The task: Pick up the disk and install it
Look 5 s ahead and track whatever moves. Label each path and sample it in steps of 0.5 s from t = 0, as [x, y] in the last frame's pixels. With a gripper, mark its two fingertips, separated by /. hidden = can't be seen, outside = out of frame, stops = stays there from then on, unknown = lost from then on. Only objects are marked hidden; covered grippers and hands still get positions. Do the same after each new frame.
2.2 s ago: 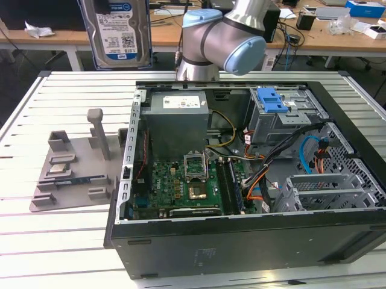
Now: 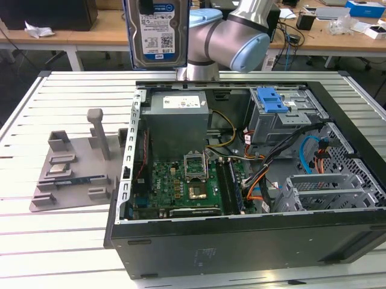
hard disk in blue caddy: [157, 21] [164, 21] [170, 21] [179, 21] [191, 21] [195, 22] [200, 23] [204, 24] [209, 24] [211, 26] [212, 28]
black robot gripper: [147, 13]/[148, 7] [153, 13]/[154, 7] [160, 13]/[160, 7] [169, 13]/[170, 7] [181, 13]/[181, 7] [186, 14]/[186, 8] [191, 15]/[190, 9] [195, 16]/[195, 9] [200, 17]/[200, 10] [203, 19]/[202, 12] [203, 21]/[203, 14]

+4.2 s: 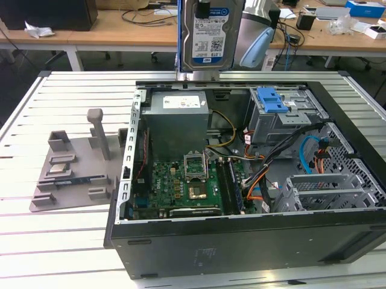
hard disk in blue caddy: [210, 25] [211, 27] [212, 29] [213, 31] [214, 34] [215, 38] [217, 44] [219, 51] [221, 57] [223, 62] [224, 67]
black robot gripper: [202, 17]/[201, 10] [203, 20]/[202, 13] [203, 21]/[203, 14] [204, 23]/[203, 17] [205, 26]/[204, 19] [206, 30]/[205, 23] [207, 37]/[206, 29] [209, 43]/[208, 35] [210, 49]/[209, 41] [212, 55]/[211, 46] [213, 60]/[212, 51]

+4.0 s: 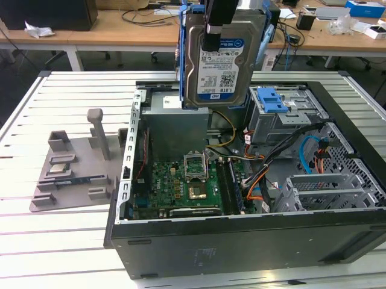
hard disk in blue caddy: [221, 57] [223, 62] [224, 67] [226, 72] [227, 77] [229, 82] [231, 88] [233, 95] [236, 104] [245, 108] [258, 111]
black robot gripper: [210, 49]/[209, 41] [212, 55]/[211, 46] [213, 60]/[212, 51] [214, 65]/[213, 55] [215, 70]/[214, 60] [217, 76]/[216, 66] [218, 82]/[217, 71] [220, 89]/[219, 77] [223, 98]/[221, 85] [232, 103]/[230, 90] [248, 107]/[245, 94]

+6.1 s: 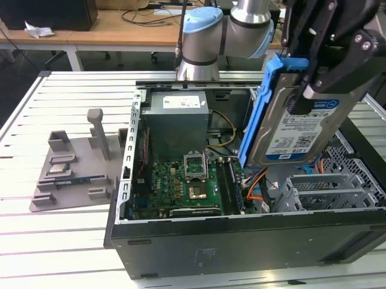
hard disk in blue caddy: [302, 113] [315, 116] [329, 119] [343, 121] [358, 126] [368, 129] [370, 129] [370, 130] [369, 133] [365, 138] [360, 144]
black robot gripper: [300, 112]/[295, 99] [316, 115]/[311, 101] [333, 117]/[327, 104] [350, 120]/[343, 107] [366, 125]/[359, 111] [377, 128]/[369, 115] [379, 129]/[372, 116] [379, 129]/[372, 116] [378, 132]/[370, 118] [373, 137]/[366, 124] [367, 143]/[360, 131]

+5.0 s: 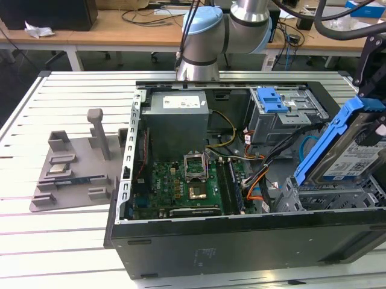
hard disk in blue caddy: [360, 144] [356, 148] [353, 152] [349, 157] [345, 161] [342, 165] [338, 168] [337, 171] [322, 189] [315, 197] [315, 197]
black robot gripper: [367, 143]/[360, 131] [363, 146]/[356, 134] [359, 150]/[353, 138] [355, 155]/[349, 143] [351, 159]/[345, 148] [347, 164]/[341, 153] [343, 168]/[338, 157] [341, 171]/[336, 160] [340, 167]/[333, 160] [343, 164]/[337, 159] [351, 163]/[344, 157]

